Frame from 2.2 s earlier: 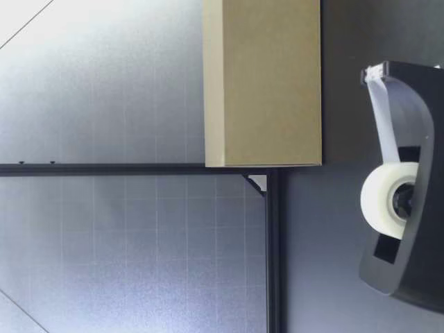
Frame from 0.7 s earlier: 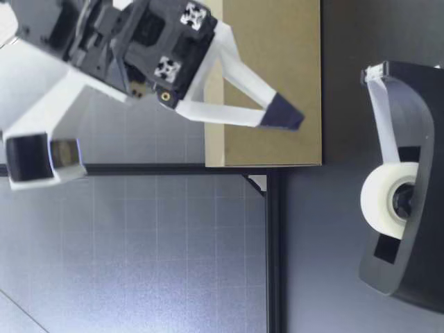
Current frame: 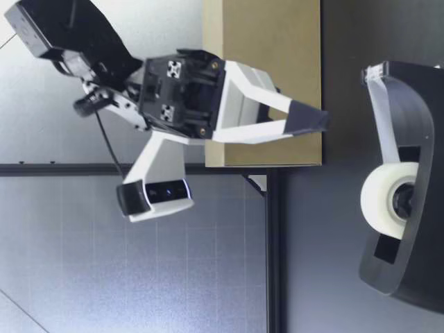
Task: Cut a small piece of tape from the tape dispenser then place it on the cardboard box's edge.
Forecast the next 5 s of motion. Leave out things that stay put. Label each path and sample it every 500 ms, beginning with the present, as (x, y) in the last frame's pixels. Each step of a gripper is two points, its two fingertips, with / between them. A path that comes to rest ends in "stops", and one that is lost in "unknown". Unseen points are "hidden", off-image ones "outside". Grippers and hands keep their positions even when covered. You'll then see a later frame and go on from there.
small piece of translucent white tape: (382, 114) (382, 114) (382, 115) (383, 115) (363, 118) (356, 79) (359, 39) (382, 33) (352, 33) (219, 76) (185, 106)
robot's left gripper: outside outside outside outside outside outside outside outside outside (129, 315)/(117, 331) (169, 219)/(162, 221)
robot's right gripper: (307, 124)/(309, 124) (316, 125)/(343, 126) (340, 125)/(368, 125) (353, 125)/(369, 125) (348, 131)/(351, 131) (328, 88)/(331, 88) (331, 50)/(334, 51) (368, 45)/(370, 45) (330, 51)/(331, 51) (192, 83)/(193, 84) (153, 118)/(154, 118)

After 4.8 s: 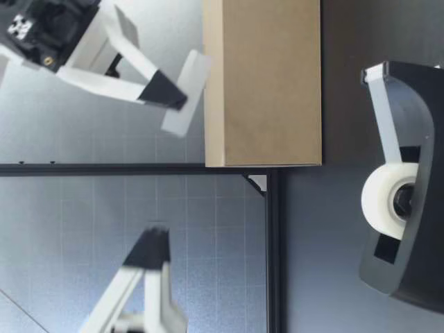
small piece of translucent white tape: (187, 93) (182, 125) (190, 134) (190, 137) (184, 147) (178, 156) (192, 165) (209, 161) (217, 159) (221, 160) (223, 160)
robot's left gripper: (157, 250)/(148, 255) (171, 195)/(165, 193) (173, 184)/(167, 181) (170, 181)/(170, 181) (169, 181)/(169, 181) (174, 185)/(174, 185) (188, 189)/(188, 189) (201, 185)/(201, 185) (212, 187)/(212, 187) (219, 188)/(219, 188) (219, 188)/(219, 188)
robot's right gripper: (163, 104)/(164, 104) (159, 134)/(160, 135) (164, 146)/(165, 146) (166, 144)/(167, 145) (163, 143)/(171, 146) (152, 120)/(160, 122) (128, 113)/(129, 106) (159, 130)/(159, 130) (196, 152)/(196, 152) (212, 152)/(212, 152) (213, 163)/(213, 163)

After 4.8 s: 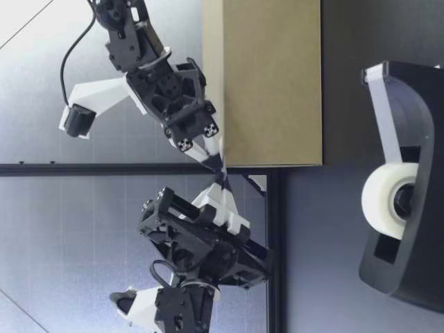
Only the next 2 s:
robot's left gripper: (218, 188)/(218, 188) (227, 193)/(211, 182) (232, 207)/(212, 189) (173, 224)/(161, 213) (132, 220)/(122, 218)
robot's right gripper: (214, 161)/(214, 161) (212, 163)/(212, 163) (158, 165)/(158, 165) (87, 130)/(87, 130) (72, 72)/(72, 72)

